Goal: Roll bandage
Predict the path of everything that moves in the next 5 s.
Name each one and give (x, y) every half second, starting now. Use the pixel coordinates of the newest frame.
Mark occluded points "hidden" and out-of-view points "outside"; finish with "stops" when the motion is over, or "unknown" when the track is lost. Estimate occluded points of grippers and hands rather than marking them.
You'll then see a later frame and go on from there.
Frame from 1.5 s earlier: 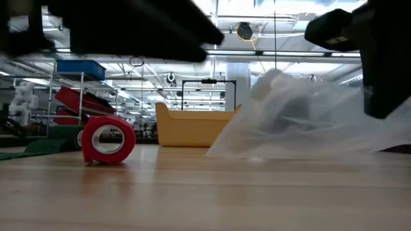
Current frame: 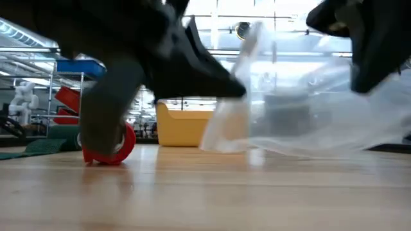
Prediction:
clear plastic zipper bag: (315, 103) (291, 45) (265, 17) (248, 33) (238, 46) (245, 52) (247, 52) (247, 50) (248, 50) (250, 49) (252, 50)

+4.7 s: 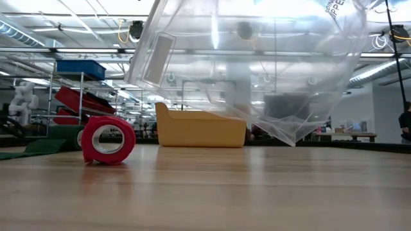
clear plastic zipper bag: (250, 49) (254, 50) (257, 49) (258, 45) (259, 45) (259, 43) (254, 42) (253, 39) (260, 28) (271, 13) (301, 4)

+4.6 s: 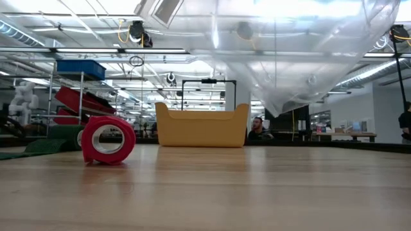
clear plastic zipper bag: (273, 10) (308, 3) (331, 1) (348, 1) (376, 2) (369, 3) (382, 3) (379, 4) (376, 6) stops

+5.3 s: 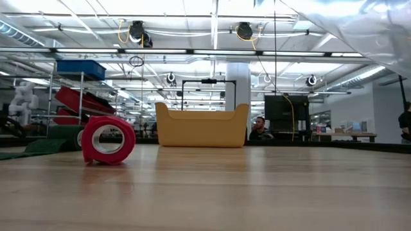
clear plastic zipper bag: (375, 4) (367, 8) (368, 7) (369, 7) (370, 6) (372, 5) (369, 6) (363, 9) (358, 11) stops

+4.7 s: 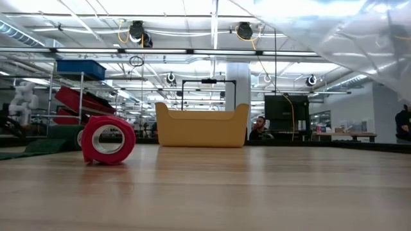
clear plastic zipper bag: (357, 12) (360, 10) (367, 6) (370, 5) (368, 5) (366, 6) (368, 5) (371, 4) (369, 5) (367, 6) (363, 8)

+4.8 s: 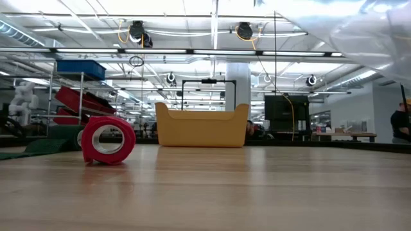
clear plastic zipper bag: (366, 6) (359, 10) (343, 9) (314, 3) (259, 1) (212, 0) (215, 0) (268, 3) (289, 8) stops

